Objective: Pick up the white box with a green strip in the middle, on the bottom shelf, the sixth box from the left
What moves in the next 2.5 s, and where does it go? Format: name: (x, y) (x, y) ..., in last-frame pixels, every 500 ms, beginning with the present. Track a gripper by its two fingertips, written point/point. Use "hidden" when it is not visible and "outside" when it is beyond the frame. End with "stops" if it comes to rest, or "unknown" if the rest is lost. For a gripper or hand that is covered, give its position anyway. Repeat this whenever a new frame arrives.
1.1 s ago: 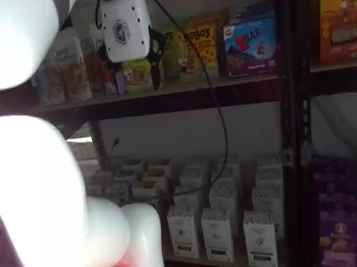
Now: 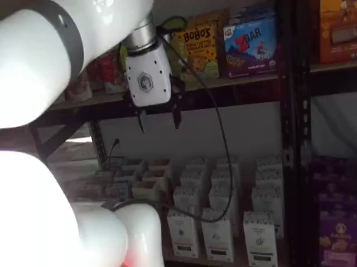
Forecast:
gripper: (147, 126)/(177, 122) (163, 152)/(191, 149) (178, 185)/(204, 182) (188, 200)/(214, 199) (202, 209)/(226, 208) (216, 216)/(240, 215)

